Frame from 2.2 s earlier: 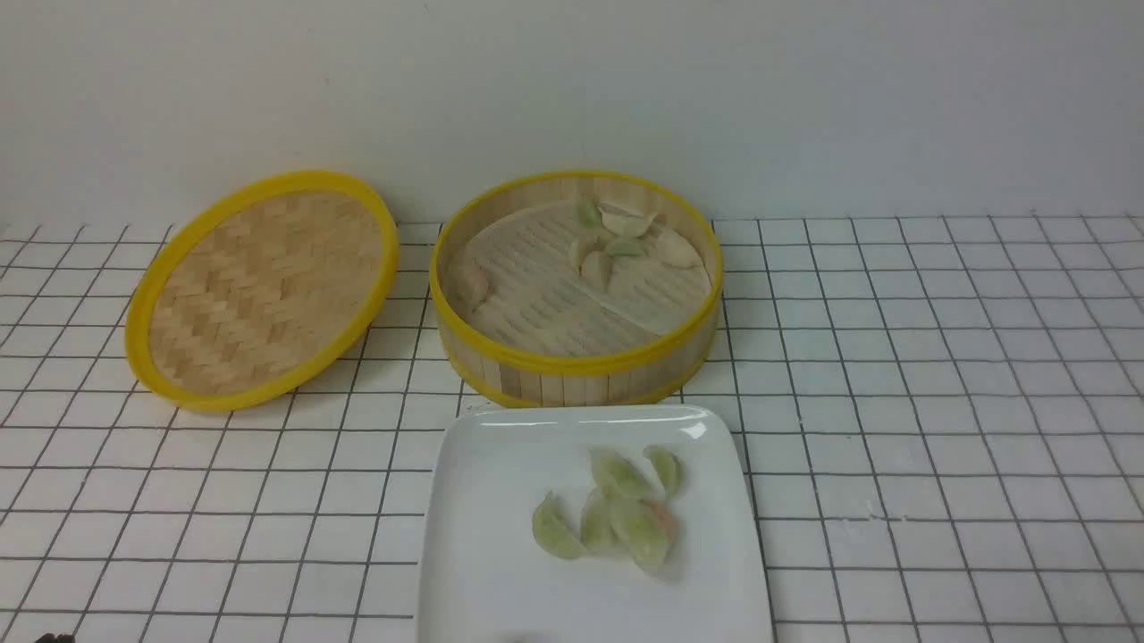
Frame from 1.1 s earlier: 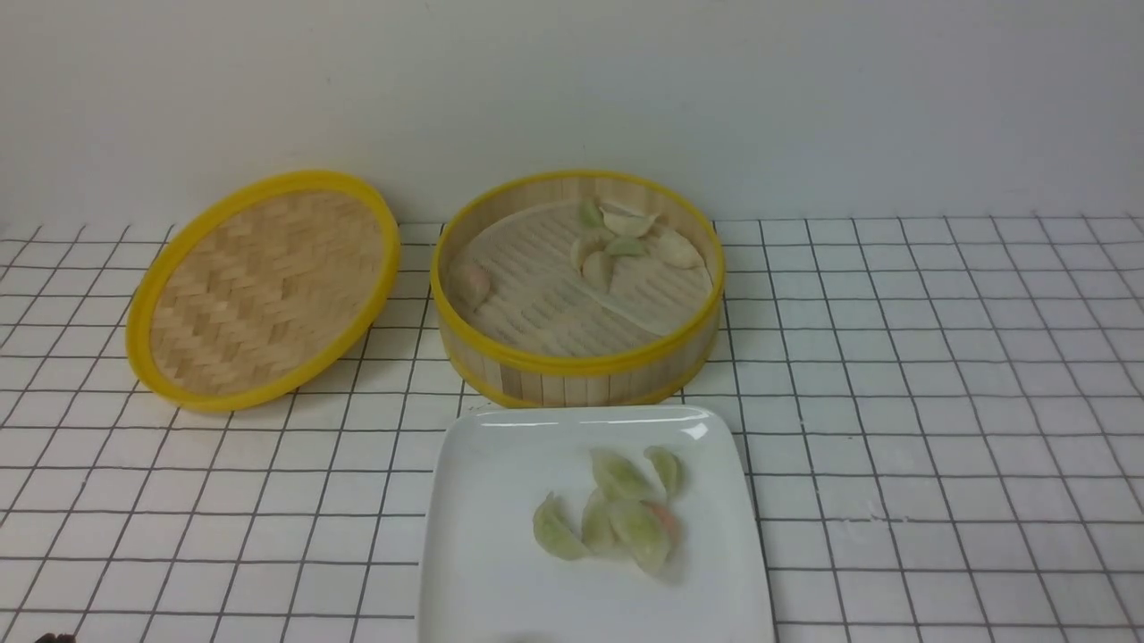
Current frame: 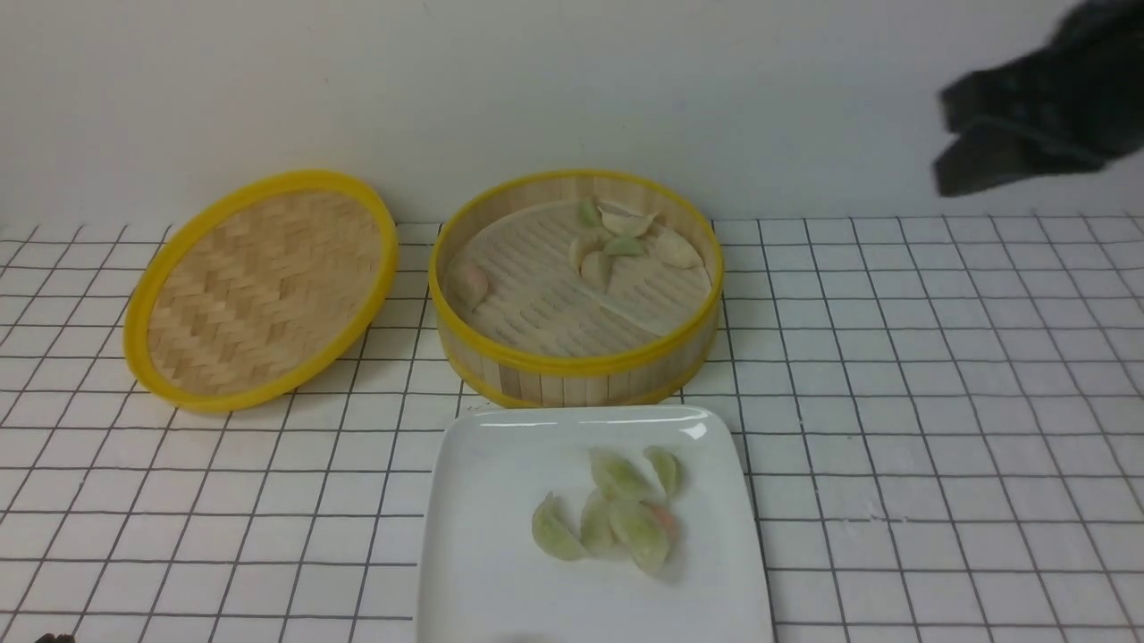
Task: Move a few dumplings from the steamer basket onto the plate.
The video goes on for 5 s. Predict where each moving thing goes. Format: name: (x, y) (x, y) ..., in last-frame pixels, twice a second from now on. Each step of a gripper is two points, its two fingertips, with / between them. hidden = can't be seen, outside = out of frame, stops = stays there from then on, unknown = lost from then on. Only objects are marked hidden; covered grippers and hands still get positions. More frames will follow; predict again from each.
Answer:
white dumpling: (674, 248) (674, 248) (674, 248) (674, 248) (674, 248) (675, 250) (677, 255) hidden hidden (523, 484) (508, 503)
robot's right gripper: (956, 181)/(956, 181) (649, 161)/(651, 161) (658, 232)/(693, 216) (659, 236)/(700, 217) (645, 245)/(685, 220) (652, 244)/(692, 220) (649, 265)/(683, 244) (653, 215)/(670, 206) (533, 328)/(552, 318) (507, 462)/(552, 437) (590, 221)/(649, 200)

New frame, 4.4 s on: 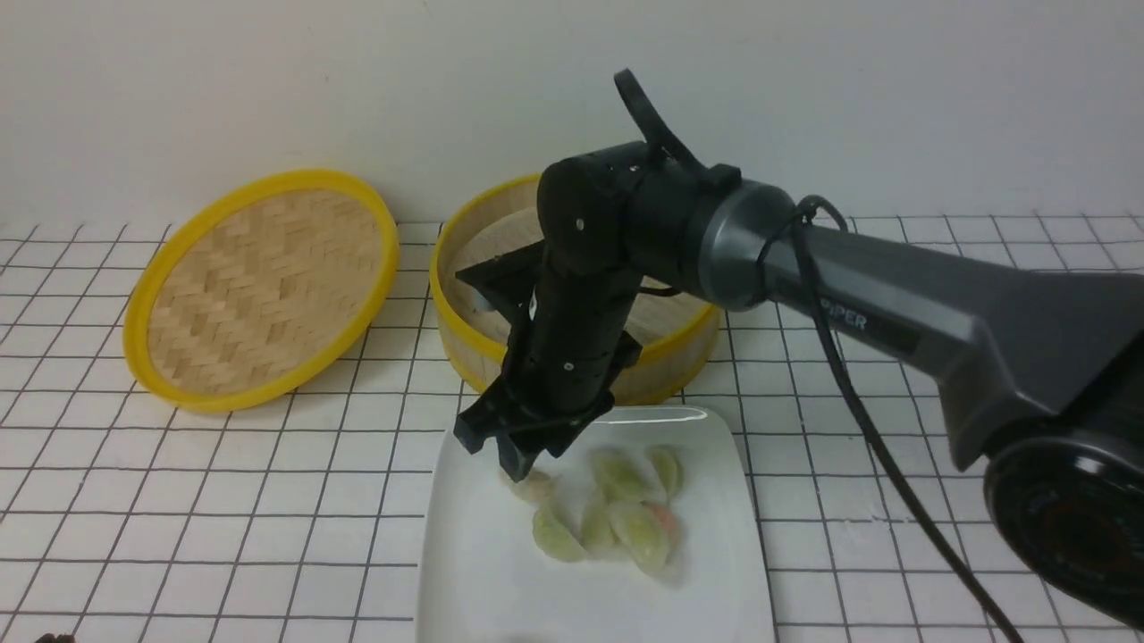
white dumpling: (526, 480) (511, 499) (502, 511) stops
green dumpling: hidden hidden hidden (624, 246) (624, 246) hidden hidden hidden hidden (726, 536) (720, 557)
robot's right gripper: (515, 462)/(547, 443) (567, 229)/(628, 205) (596, 252)/(647, 228) (617, 175)/(663, 153) (629, 208)/(655, 189) (623, 252)/(647, 232) (637, 235)/(645, 229) (656, 183)/(666, 179) (703, 558)/(721, 549) (674, 482)/(732, 456) outside

